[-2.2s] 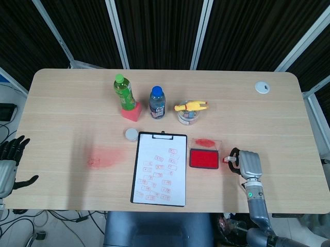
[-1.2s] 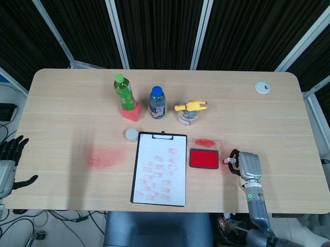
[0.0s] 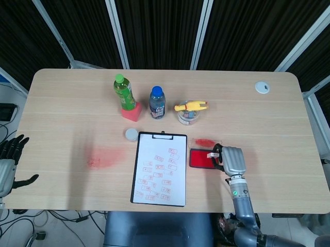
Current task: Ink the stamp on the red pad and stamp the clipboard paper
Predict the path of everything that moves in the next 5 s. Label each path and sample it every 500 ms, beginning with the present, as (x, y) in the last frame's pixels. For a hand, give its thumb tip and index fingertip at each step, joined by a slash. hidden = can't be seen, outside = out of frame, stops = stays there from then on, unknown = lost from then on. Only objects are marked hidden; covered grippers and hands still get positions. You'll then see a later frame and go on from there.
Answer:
small white and red stamp: (212, 155) (204, 157) (201, 156) (201, 157) (200, 157) (201, 157) (201, 158) (200, 157) (201, 158) (201, 158) (197, 157)
right robot hand: (213, 158)/(214, 152) (204, 160)/(205, 154) (201, 159)/(202, 153) (201, 159)/(202, 154) (200, 159)/(202, 154) (201, 160)/(202, 154) (201, 160)/(202, 155) (199, 159)/(201, 154) (201, 160)/(202, 155) (201, 161)/(202, 155) (197, 160)/(198, 154)

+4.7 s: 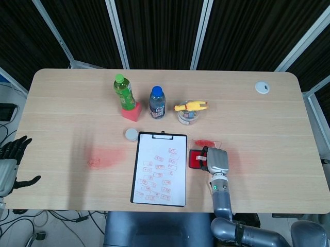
small white and red stamp: (201, 158) (194, 156) (189, 167) (180, 178) (178, 180) (178, 179) (176, 178) stops
right robot hand: (201, 161)/(202, 155) (194, 159)/(196, 153) (189, 169)/(190, 164) (180, 180)/(181, 174) (178, 182)/(179, 176) (178, 181)/(179, 176) (176, 181)/(177, 175) stops

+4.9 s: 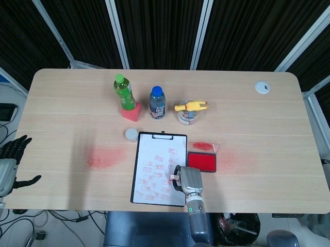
small white and red stamp: (174, 178) (174, 178) (175, 179) (174, 178) (174, 173) (196, 165) (212, 165) (224, 168) (227, 169) stops
right robot hand: (174, 181)/(175, 175) (174, 181)/(175, 175) (175, 181)/(175, 175) (174, 181)/(175, 175) (174, 176)/(175, 170) (196, 167)/(197, 162) (212, 168)/(214, 162) (223, 171)/(226, 164) (227, 172)/(230, 166) stops

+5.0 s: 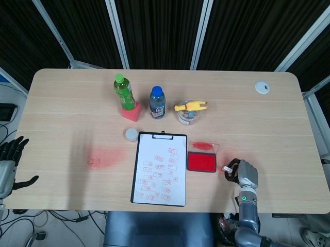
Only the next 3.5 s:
right robot hand: (226, 172)/(229, 167) (225, 174)/(228, 168) (224, 174)/(227, 168) (223, 174)/(227, 169) (223, 174)/(226, 169) (222, 176)/(226, 171) (222, 176)/(225, 169) (220, 178)/(229, 158)

